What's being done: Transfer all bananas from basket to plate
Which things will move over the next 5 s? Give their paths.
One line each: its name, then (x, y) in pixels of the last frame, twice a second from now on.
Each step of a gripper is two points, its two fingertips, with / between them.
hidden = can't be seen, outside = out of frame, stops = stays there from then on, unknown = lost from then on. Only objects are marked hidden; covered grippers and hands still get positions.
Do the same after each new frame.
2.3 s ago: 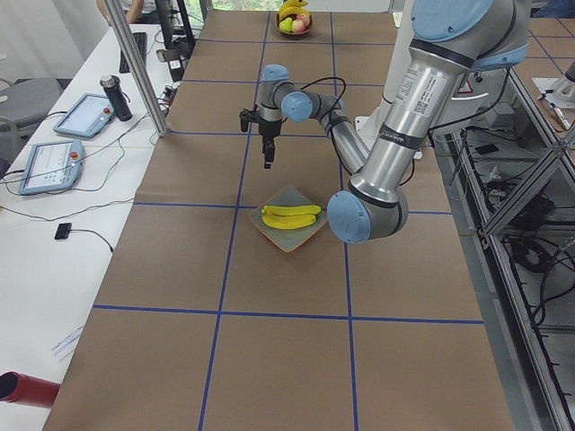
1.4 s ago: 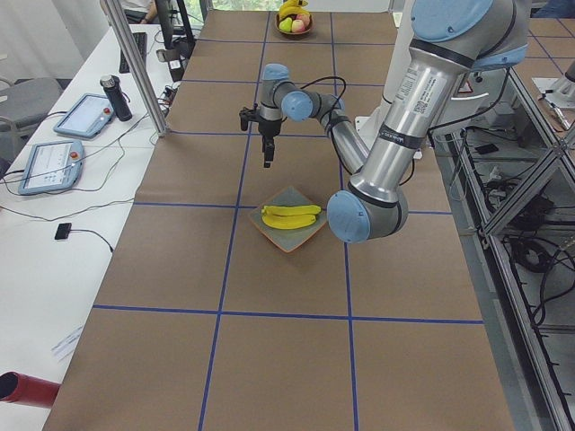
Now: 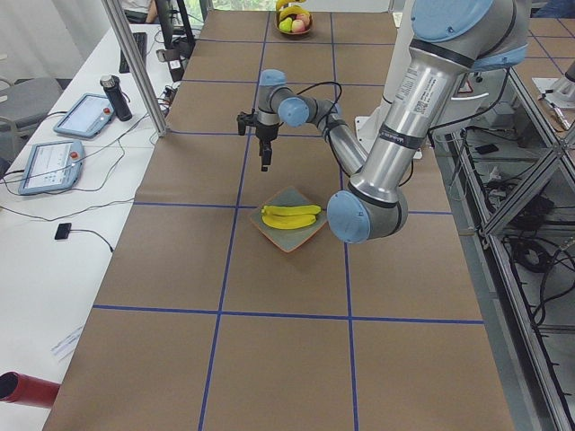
yellow banana: (288, 1) hidden hidden (258, 19) (260, 36) (264, 54) (270, 67) (276, 79) stops
robot's left gripper: (264, 171)/(263, 157) (263, 166)/(261, 151) (260, 144)/(257, 125) (269, 114)/(265, 94) (277, 99)/(272, 78) (279, 94)/(273, 73) (279, 83)/(272, 62) (277, 82)/(270, 62) (279, 83)/(273, 62) stops
robot's right gripper: (299, 0)/outside outside outside (269, 13)/(269, 12) (269, 36)/(269, 36) (275, 59)/(276, 59) (284, 71)/(284, 71) (295, 74)/(295, 75) stops

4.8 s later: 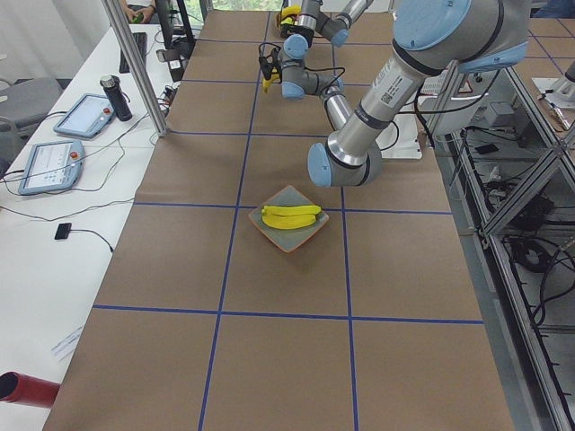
yellow banana: (276, 80) (276, 82) (276, 97) (278, 117) (283, 142) (288, 167) (290, 182) (290, 188) (290, 193) (291, 198) (292, 203)
robot's left gripper: (281, 82)/(275, 63) (279, 79)/(276, 70) (279, 89)/(276, 80) (280, 123)/(279, 114) (279, 153)/(280, 146) (279, 178)/(281, 175) (287, 191)/(288, 188) (287, 196)/(289, 194) (285, 200)/(287, 198) (283, 195)/(287, 191) (278, 168)/(282, 161)
robot's right gripper: (296, 76)/(295, 78) (296, 75)/(294, 77) (296, 61)/(294, 65) (289, 57)/(288, 59) (283, 59)/(283, 60) stops

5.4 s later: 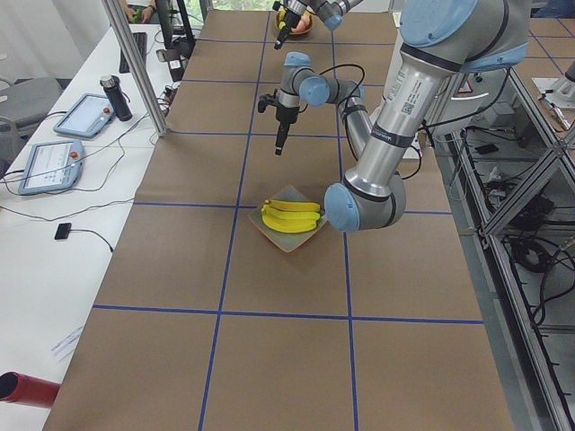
yellow banana: (293, 12) (293, 12) (293, 12) (293, 12) (293, 12) (293, 12) (292, 11) (287, 6) (282, 2) (271, 13) (264, 27)
robot's left gripper: (278, 154)/(282, 143) (276, 145)/(279, 131) (274, 140)/(277, 124) (274, 142)/(277, 126) (275, 145)/(278, 130) (275, 146)/(278, 131) (275, 146)/(278, 130) (276, 147)/(279, 132) (276, 147)/(279, 132) (275, 141)/(277, 124) (271, 130)/(272, 111)
robot's right gripper: (276, 49)/(278, 48) (277, 28)/(279, 22) (287, 11)/(286, 3) (294, 8)/(293, 0) (297, 10)/(296, 3) (298, 11)/(296, 4) (294, 11)/(294, 7) (288, 8)/(287, 5) outside (275, 7)/(275, 6) (261, 25)/(261, 24)

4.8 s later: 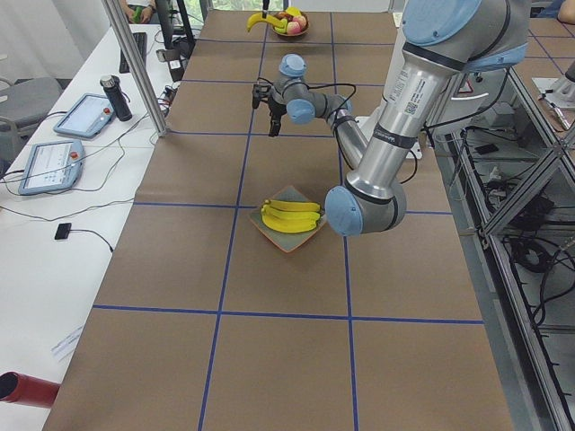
yellow banana: (264, 20) (263, 39) (263, 57) (268, 67) (274, 78) (276, 78) (277, 78) (277, 78) (276, 88) (274, 115) (271, 142)
robot's left gripper: (271, 135)/(272, 117) (277, 118)/(278, 99) (288, 101)/(291, 81) (295, 88)/(299, 67) (294, 89)/(298, 69) (293, 89)/(297, 69) (293, 88)/(296, 70) (293, 85)/(295, 77) (292, 94)/(293, 85) (291, 115)/(294, 108) (285, 146)/(287, 140)
robot's right gripper: (265, 18)/(265, 17) (260, 38)/(260, 38) (261, 55)/(262, 55) (267, 71)/(268, 71) (275, 75)/(276, 75) (279, 75)/(280, 75) (280, 74)/(281, 74) (280, 72)/(281, 73) (278, 59)/(279, 61) (270, 49)/(272, 51) (267, 49)/(270, 49)

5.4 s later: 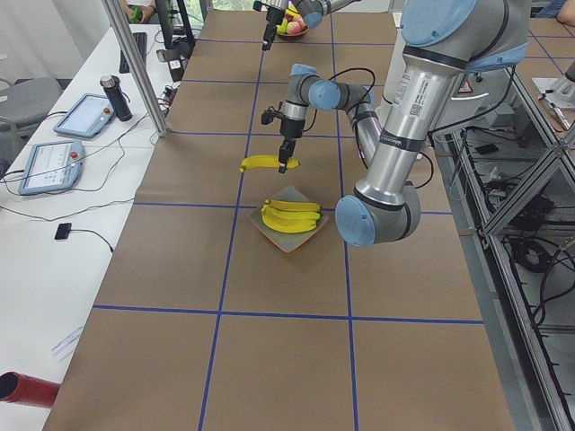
yellow banana: (270, 163) (270, 200) (280, 218) (286, 227) (287, 229) (289, 233) stops
robot's left gripper: (282, 173)/(284, 170) (284, 212)/(288, 211) (296, 229)/(302, 230) (299, 235)/(305, 236) (300, 237)/(306, 237) (299, 232)/(310, 234) (296, 209)/(309, 208) (287, 173)/(297, 169) (271, 153)/(279, 142) (237, 164)/(246, 148) (218, 211)/(229, 190)
robot's right gripper: (264, 51)/(268, 50) (263, 53)/(267, 52) (263, 54)/(267, 52) (264, 55)/(267, 53) (264, 55)/(267, 53) (264, 55)/(267, 53) (264, 55)/(267, 53) (263, 52)/(266, 51) (262, 44)/(265, 40) (262, 31)/(264, 24) (271, 19)/(272, 12)

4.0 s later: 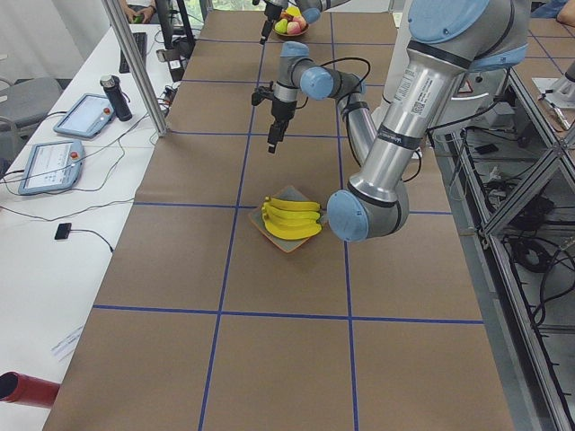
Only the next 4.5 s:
robot's left gripper: (271, 153)/(279, 142) (237, 164)/(246, 148) (218, 210)/(229, 189) (222, 240)/(233, 217) (222, 247)/(235, 224) stops
robot's right gripper: (262, 44)/(265, 40) (262, 31)/(264, 25) (271, 19)/(272, 12) (275, 15)/(276, 8) stops

